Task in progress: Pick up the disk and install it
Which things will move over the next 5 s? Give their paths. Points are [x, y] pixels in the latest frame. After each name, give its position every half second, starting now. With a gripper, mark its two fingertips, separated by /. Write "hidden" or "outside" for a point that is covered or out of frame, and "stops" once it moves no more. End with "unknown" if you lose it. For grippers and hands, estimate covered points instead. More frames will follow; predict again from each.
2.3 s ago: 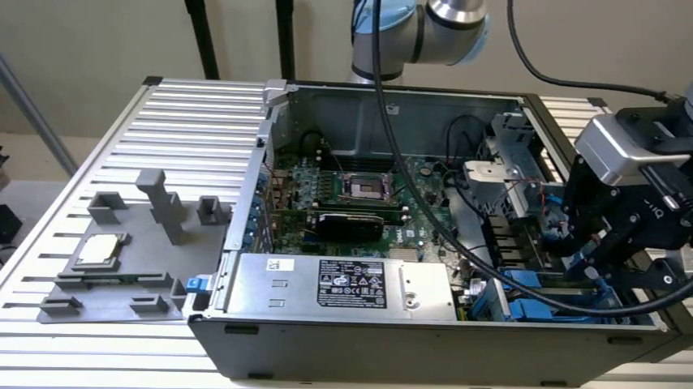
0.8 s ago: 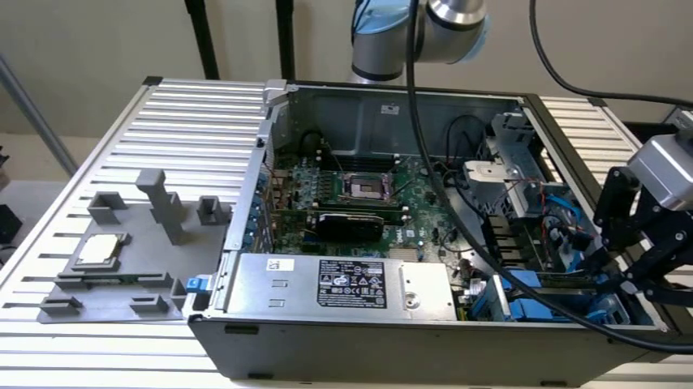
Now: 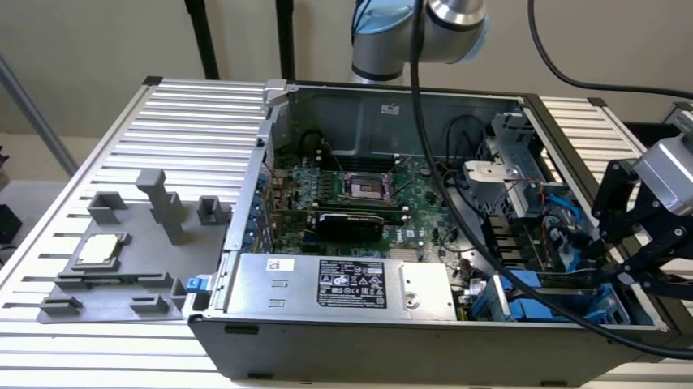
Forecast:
black robot gripper: [583, 256]/[593, 277] [582, 259]/[593, 277] [581, 262]/[592, 277] [580, 265]/[590, 276] [578, 264]/[585, 274] [565, 263]/[572, 274] [556, 263]/[563, 275] stops

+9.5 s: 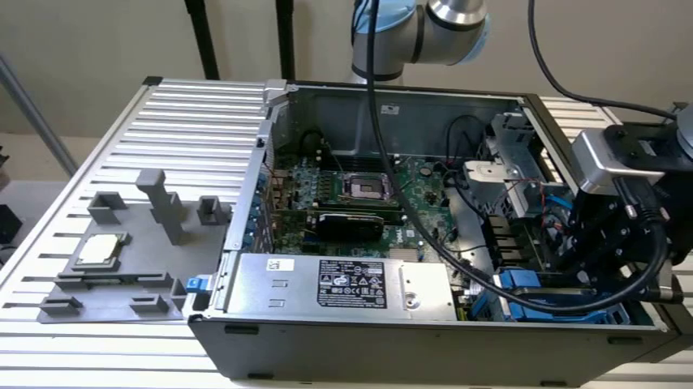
black robot gripper: [553, 269]/[559, 279] [550, 268]/[555, 277] [547, 265]/[552, 275] [544, 261]/[550, 271] [542, 257]/[547, 267] [540, 255]/[546, 265] [540, 255]/[546, 265] [540, 254]/[545, 263] [540, 247]/[545, 257] [542, 234]/[547, 245] [547, 224]/[553, 239]

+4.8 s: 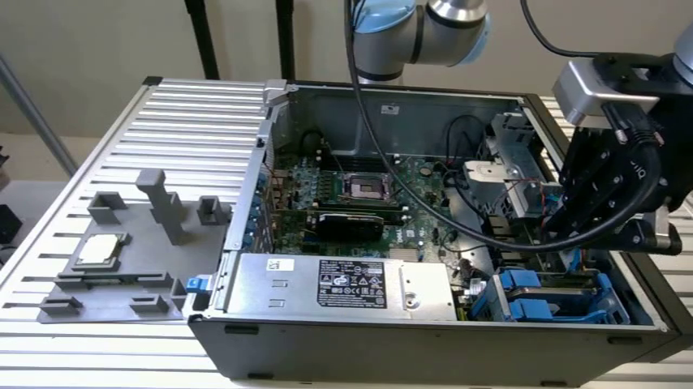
black robot gripper: [545, 228]/[550, 239] [551, 218]/[558, 238] [557, 212]/[565, 238] [563, 214]/[570, 240] [569, 215]/[575, 242] [568, 218]/[574, 243] [565, 221]/[571, 244] [562, 224]/[568, 246] [559, 227]/[566, 247] [553, 231]/[560, 249] [548, 236]/[556, 252]

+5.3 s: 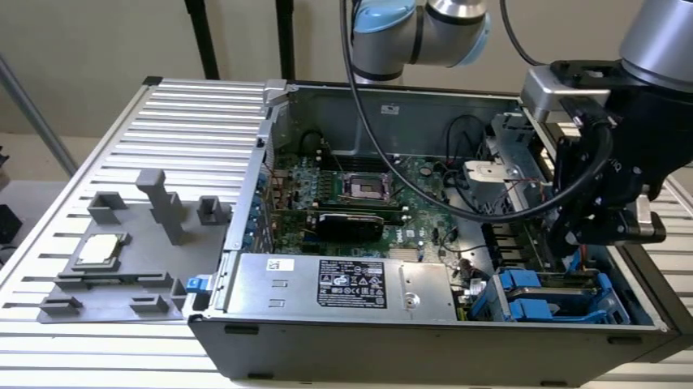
black robot gripper: [549, 240]/[557, 256] [550, 247]/[557, 263] [549, 252]/[557, 268] [548, 257]/[556, 272] [547, 258]/[555, 273] [547, 259]/[555, 274] [547, 260]/[554, 275] [547, 261]/[554, 276] [547, 261]/[554, 276] [544, 261]/[551, 276] [540, 261]/[547, 276]

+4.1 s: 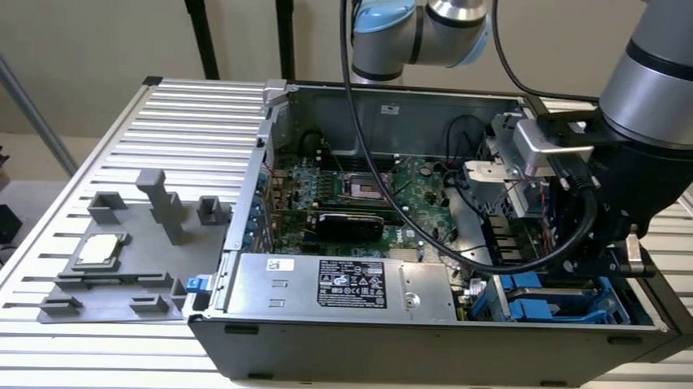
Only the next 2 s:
black robot gripper: [547, 261]/[554, 277] [543, 261]/[550, 276] [539, 260]/[546, 276] [535, 260]/[542, 275] [531, 259]/[538, 275]

